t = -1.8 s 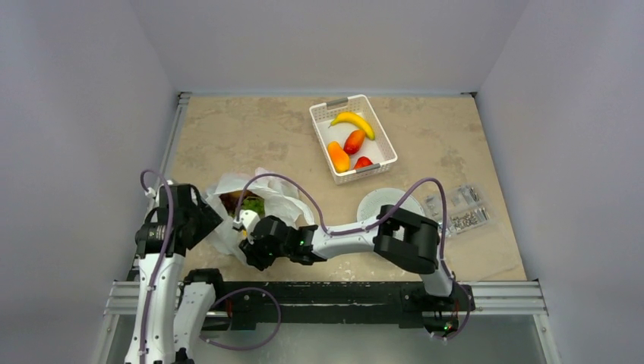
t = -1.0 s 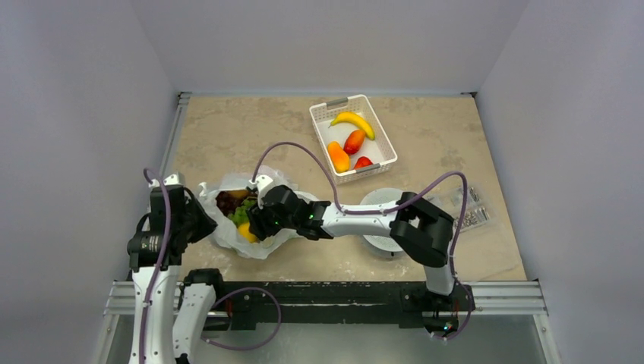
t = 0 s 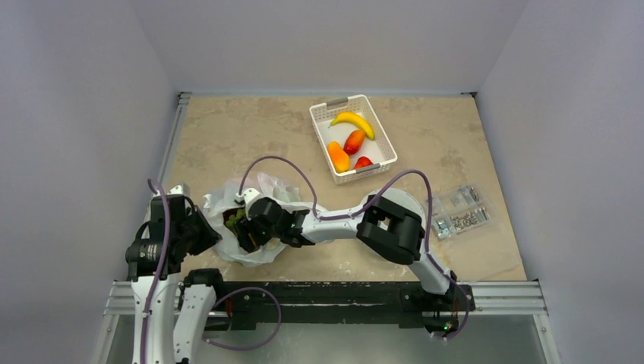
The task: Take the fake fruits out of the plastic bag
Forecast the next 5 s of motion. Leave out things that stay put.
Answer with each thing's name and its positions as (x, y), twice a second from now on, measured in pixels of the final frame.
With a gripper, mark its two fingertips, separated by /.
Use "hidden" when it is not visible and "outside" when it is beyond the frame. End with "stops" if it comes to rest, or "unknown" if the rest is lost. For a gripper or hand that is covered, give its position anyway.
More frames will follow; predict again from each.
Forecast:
yellow lemon: (250, 233) (242, 222) (256, 206) hidden hidden (335, 126) (332, 130) stops
green grape bunch: (238, 220) (244, 223) (251, 226) (253, 225) (254, 225) (255, 224) (255, 224) (255, 224) (255, 224) (252, 228) (252, 230)
robot's right gripper: (241, 242)/(254, 230) (240, 232)/(254, 219) (249, 214)/(265, 202) (290, 157)/(309, 151) (332, 124)/(351, 124) (324, 127)/(344, 127) (322, 127)/(348, 127) (298, 168)/(323, 158) (267, 223)/(278, 209) (252, 232)/(262, 215) (253, 234)/(267, 212)

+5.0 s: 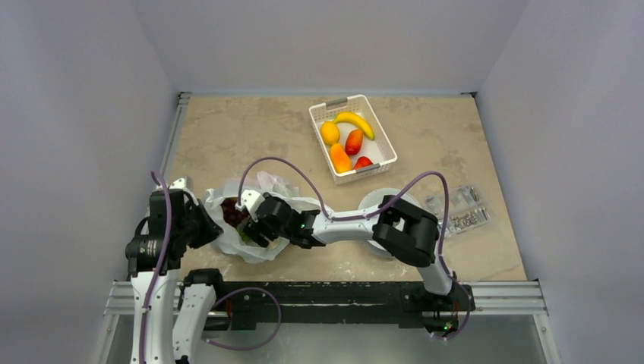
green grape bunch: (252, 230) (250, 228) (258, 208) (268, 185) (279, 162) (312, 136) (346, 111) (346, 115) (355, 121) stops
robot's right gripper: (254, 234)/(267, 214) (255, 223)/(257, 220) (252, 209)/(253, 208) (251, 210)/(252, 209) (289, 160)/(290, 160) (341, 109)/(342, 109) (353, 105)/(354, 105) (343, 114)/(355, 113) (344, 122)/(370, 119) (290, 168)/(314, 154) (259, 217)/(265, 208)

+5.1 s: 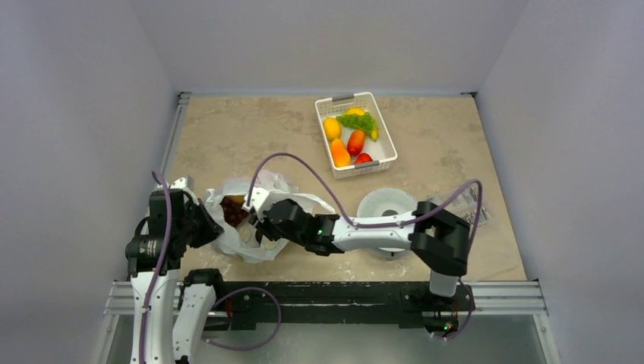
white plastic bag: (263, 216) (260, 215) (257, 209) stops
red apple: hidden hidden hidden (263, 181) (262, 182) hidden (258, 209) hidden hidden hidden hidden
dark round fruit: (264, 234) hidden hidden (257, 225) (254, 226) stops
robot's right gripper: (258, 221)/(263, 214) (257, 206)/(265, 194) (253, 192)/(269, 171) (260, 190)/(273, 171) (257, 192)/(270, 176) (250, 201)/(263, 184) (243, 213)/(258, 195) (247, 173)/(265, 160) (325, 115)/(347, 113) (358, 136)/(379, 134) (360, 141)/(388, 138)

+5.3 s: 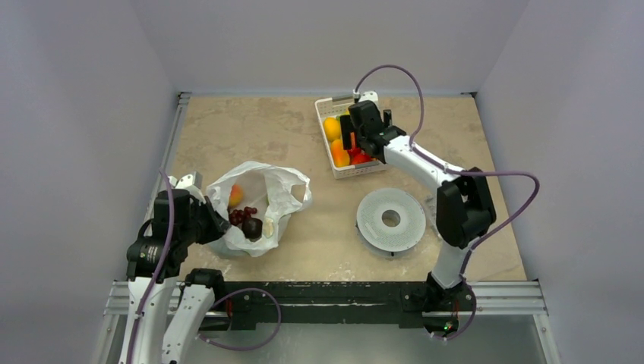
robot's right gripper: (351, 140)/(380, 136) (271, 180)/(296, 161) (258, 222)/(264, 215) (256, 217)/(261, 211) (275, 210)/(287, 200) (271, 208)/(290, 189) (278, 201)/(294, 186) (278, 205)/(281, 202) (268, 198)/(272, 195) (259, 239)/(270, 227) (257, 220)/(271, 206)

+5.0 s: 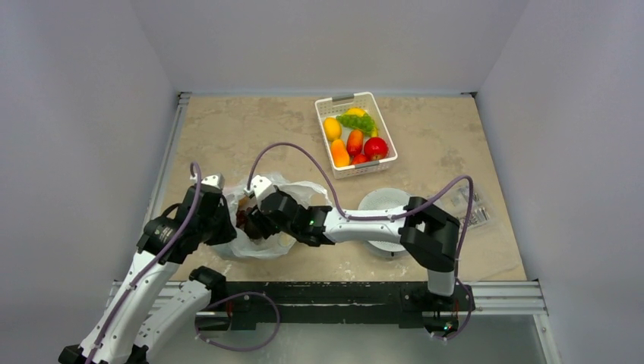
green pear: hidden hidden hidden hidden (269, 220) (287, 195) (309, 166) (331, 136) (338, 129) (342, 128) (345, 127)
robot's right gripper: (257, 222)/(271, 208) (260, 212)/(274, 197) (265, 210)/(281, 194) (269, 212)/(282, 199) (255, 210)/(269, 195) (265, 188)/(280, 176) (300, 136)/(318, 130) (328, 117)/(346, 116) (338, 118)/(356, 116) (332, 120)/(359, 116) (281, 168)/(302, 151)

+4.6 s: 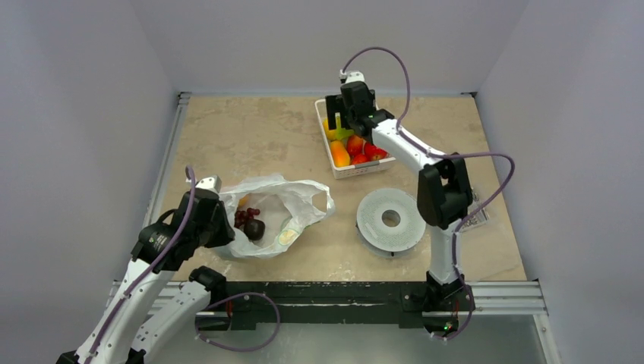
white plastic bag: (269, 216) (268, 216) (255, 206) (267, 214) (281, 231) (282, 230) (283, 228) (285, 227) stops
dark round fruit: (254, 229) (254, 229) hidden hidden (274, 231) (274, 232) (275, 233) (278, 230) (287, 208) (331, 143) hidden
dark red grape bunch: (247, 216) (247, 216) hidden hidden (274, 216) stops
robot's left gripper: (233, 233)/(234, 232) (233, 233)/(234, 232) (254, 189)/(255, 189) (258, 195)/(259, 195) (236, 238)/(237, 238) (233, 236)/(234, 236) stops
robot's right gripper: (333, 120)/(361, 116) (275, 190)/(289, 176) (287, 225)/(294, 220) (280, 250)/(288, 243) (267, 234)/(284, 220) (270, 240)/(291, 222) (269, 236)/(284, 224) (271, 232)/(286, 220) (274, 208)/(291, 196) (328, 131)/(348, 130) (346, 136)/(364, 135)

